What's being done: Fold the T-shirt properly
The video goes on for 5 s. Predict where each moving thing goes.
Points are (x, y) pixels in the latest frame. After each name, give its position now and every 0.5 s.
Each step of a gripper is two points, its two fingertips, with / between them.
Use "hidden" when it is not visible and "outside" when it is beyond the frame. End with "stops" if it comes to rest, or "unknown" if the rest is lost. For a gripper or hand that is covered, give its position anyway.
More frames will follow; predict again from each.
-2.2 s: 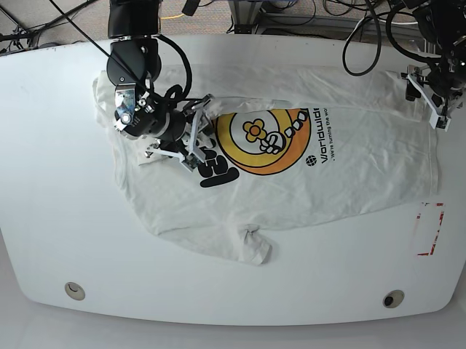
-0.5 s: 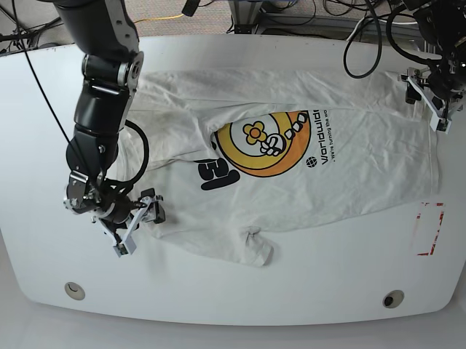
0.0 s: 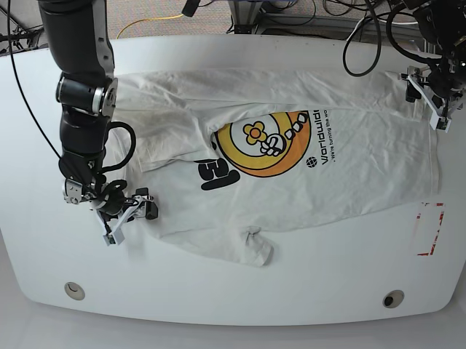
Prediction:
white printed T-shirt: (266, 156) (266, 156) (266, 156) (261, 153) (251, 148) (245, 145) (245, 145) (245, 144) (247, 142) (250, 135) (259, 125)
robot's left gripper: (433, 110)/(412, 105) (433, 110)/(412, 105) (433, 110)/(412, 105) (433, 110)/(412, 105) (421, 111)/(400, 104) (410, 133)/(387, 126) (400, 128)/(379, 123) (400, 120)/(380, 115) (400, 114)/(380, 108) (402, 97)/(382, 90) (419, 89)/(398, 81)
robot's right gripper: (153, 219)/(133, 220) (153, 208)/(132, 213) (139, 195)/(118, 198) (143, 193)/(141, 193) (116, 169)/(114, 169) (126, 165)/(107, 168) (125, 173)/(102, 177) (114, 170)/(90, 174) (136, 117)/(117, 121) (141, 99)/(126, 103) (134, 112)/(117, 117)

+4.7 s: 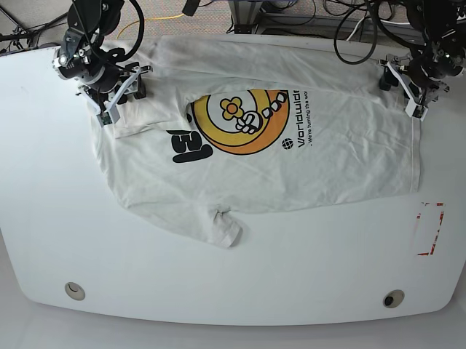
white printed T-shirt: (252, 132) (263, 121) (263, 121) (263, 121) (263, 121) (263, 121) (263, 121) (261, 123) (257, 128) (250, 129) (249, 116)
robot's left gripper: (405, 94)/(384, 87) (418, 114)/(396, 106) (424, 147)/(401, 140) (425, 151)/(402, 144) (441, 152)/(419, 150) (448, 161)/(430, 166) (453, 161)/(436, 168) (430, 176)/(421, 177) (415, 193)/(413, 193) (409, 208)/(408, 208) (406, 189)/(405, 188)
robot's right gripper: (142, 98)/(126, 101) (130, 131)/(113, 135) (126, 186)/(101, 188) (149, 202)/(128, 201) (179, 205)/(159, 205) (173, 203)/(165, 203) (174, 202)/(165, 202) (173, 202)/(166, 202) (152, 215)/(151, 215) (127, 204)/(126, 204) (115, 168)/(115, 168)

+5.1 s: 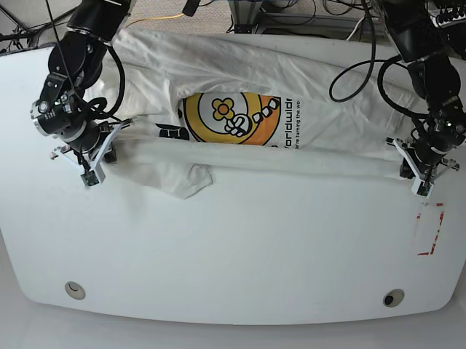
white printed T-shirt: (249, 113) (246, 103) (243, 93) (242, 89) (242, 86) (242, 88) (241, 112) (240, 129) stops
robot's left gripper: (407, 182)/(405, 182) (404, 156)/(403, 155) (408, 131)/(406, 131) (407, 124)/(406, 123) (414, 124)/(394, 116) (414, 148)/(393, 140) (393, 131)/(373, 124) (404, 146)/(385, 142) stops
robot's right gripper: (113, 161)/(112, 161) (111, 125)/(110, 125) (118, 105)/(117, 105) (111, 92)/(109, 93) (111, 96)/(84, 99) (128, 99)/(108, 102) (126, 103)/(118, 104) (139, 146)/(131, 148) (143, 181)/(112, 189) (176, 192)/(149, 196) (166, 192)/(166, 192)

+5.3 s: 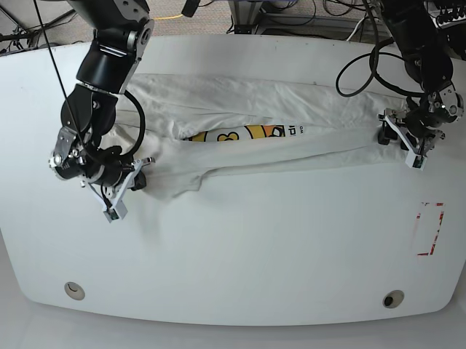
white printed T-shirt: (239, 128) (239, 123) (239, 117) (238, 110) (237, 108) (237, 109) (240, 114) (246, 124) stops
robot's left gripper: (403, 145)/(384, 141) (400, 145)/(381, 140) (399, 146)/(381, 141) (403, 145)/(384, 140) (403, 145)/(385, 139) (403, 145)/(385, 139) (405, 144)/(387, 139) (434, 141)/(416, 141) (424, 122)/(405, 122) (416, 122)/(399, 124) (404, 124)/(401, 124)
robot's right gripper: (142, 186)/(141, 186) (134, 143)/(133, 144) (133, 116)/(132, 116) (134, 95)/(133, 95) (112, 92)/(85, 95) (163, 108)/(145, 113) (152, 129)/(142, 131) (153, 136)/(143, 138) (156, 136)/(147, 138) stops

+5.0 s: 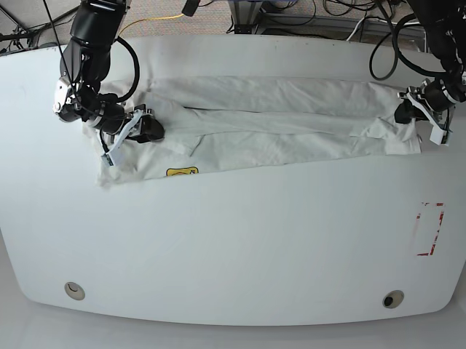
white printed T-shirt: (249, 125) (223, 127) (211, 127) (210, 127) (209, 127) (209, 127) (209, 126) (210, 124) (196, 138) (204, 148) (217, 151)
robot's left gripper: (404, 124)/(401, 124) (329, 132)/(326, 129) (287, 139)/(283, 135) (267, 150)/(250, 131) (329, 164)/(309, 150) (334, 126)/(315, 113) (335, 130)/(317, 117) (329, 133)/(310, 121) (301, 140)/(283, 131) (275, 144)/(257, 137) (265, 141)/(247, 134)
robot's right gripper: (160, 136)/(150, 138) (164, 137)/(155, 138) (164, 137)/(155, 138) (164, 137)/(155, 138) (167, 143)/(154, 146) (99, 155)/(84, 150) (97, 140)/(84, 132) (136, 139)/(125, 137) (113, 152)/(112, 152) (155, 164)/(153, 165) (202, 173)/(200, 174)

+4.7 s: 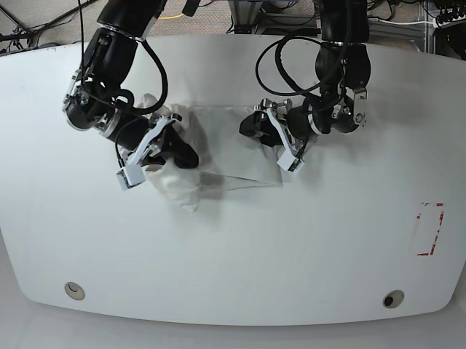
white printed T-shirt: (213, 151) (220, 151) (226, 148) (236, 145) (239, 144) (244, 144) (249, 142) (249, 142) (249, 142) (263, 148) (290, 151)
robot's left gripper: (266, 142)/(248, 134) (264, 141)/(247, 134) (264, 141)/(247, 133) (306, 149)/(291, 142) (367, 144)/(351, 139) (390, 144)/(373, 138) (398, 142)/(381, 137) (346, 144)/(330, 133) (278, 139)/(265, 124) (293, 154)/(281, 143) (352, 179)/(340, 166)
robot's right gripper: (185, 167)/(183, 167) (221, 172)/(219, 172) (260, 152)/(230, 172) (247, 150)/(213, 180) (247, 125)/(217, 146) (318, 115)/(295, 149) (262, 137)/(234, 165) (242, 167)/(236, 172) (199, 191)/(192, 196) (189, 158)/(181, 163) (227, 127)/(220, 132)

